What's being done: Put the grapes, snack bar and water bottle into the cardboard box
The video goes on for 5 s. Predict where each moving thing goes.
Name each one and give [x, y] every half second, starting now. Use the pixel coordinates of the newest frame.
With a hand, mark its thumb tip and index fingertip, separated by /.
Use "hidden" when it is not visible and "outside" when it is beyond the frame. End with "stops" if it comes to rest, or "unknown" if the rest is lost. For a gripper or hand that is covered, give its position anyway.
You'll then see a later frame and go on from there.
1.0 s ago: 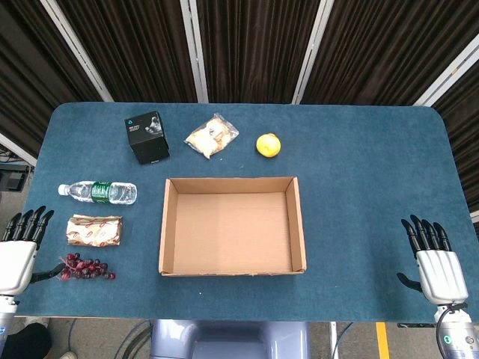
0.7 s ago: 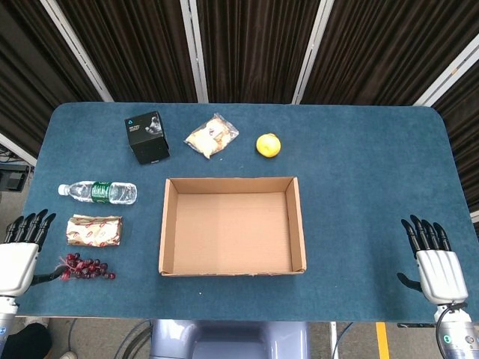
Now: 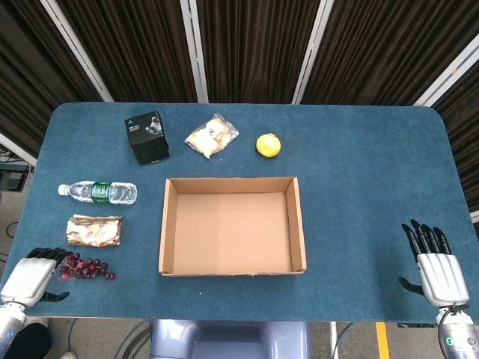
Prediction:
bunch of dark red grapes: [86, 268] [86, 266] [84, 254] [87, 211] [192, 217] [204, 228] stops
gold and red wrapped snack bar: [94, 230] [94, 230] [94, 230] [94, 230] [94, 230] [94, 230] [94, 230] [94, 230] [96, 231] [99, 218] [117, 203]
left robot hand: [69, 293]/[73, 253] [85, 275]/[85, 251] [82, 257]/[81, 238] [95, 215]/[85, 204] [186, 221]/[197, 186] [170, 239]/[182, 185] [81, 257]/[84, 206] [77, 260]/[77, 215] [91, 247]/[91, 220] [100, 232]/[94, 215] [117, 222]/[109, 201]
right robot hand: [399, 279]/[403, 224] [397, 275]/[400, 221] [400, 278]/[405, 223] [401, 277]/[407, 221] [410, 275]/[419, 219] [409, 277]/[417, 221] [404, 279]/[410, 224] [400, 280]/[405, 224] [398, 281]/[401, 226] stops

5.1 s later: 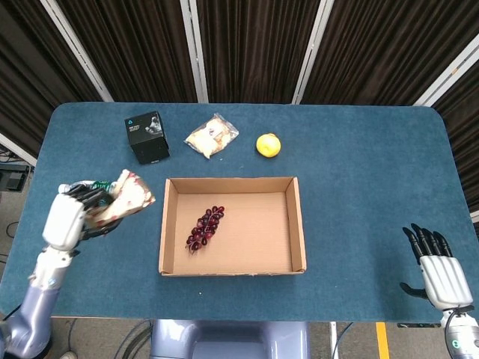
gold and red wrapped snack bar: [121, 200] [183, 207] [200, 212] stops
clear water bottle with green label: [99, 191] [99, 191] [99, 191] [99, 191] [99, 191] [99, 191] [105, 184] [136, 180] [180, 181] [230, 204] [250, 212]
left robot hand: [121, 220]/[113, 198] [179, 230]/[187, 193] [153, 229]/[158, 176] [97, 223]/[91, 169] [79, 216]/[69, 168] [93, 209]/[88, 171] [109, 197]/[103, 170] [140, 192]/[133, 168] [182, 194]/[179, 166] [227, 216]/[230, 189] [228, 231]/[234, 181]
right robot hand: [400, 283]/[403, 228] [409, 281]/[416, 225] [409, 282]/[415, 226] [404, 283]/[410, 227] [403, 282]/[409, 227] [403, 280]/[409, 225] [403, 280]/[409, 225] [402, 281]/[407, 226] [401, 283]/[405, 227] [407, 282]/[413, 226] [404, 283]/[410, 227]

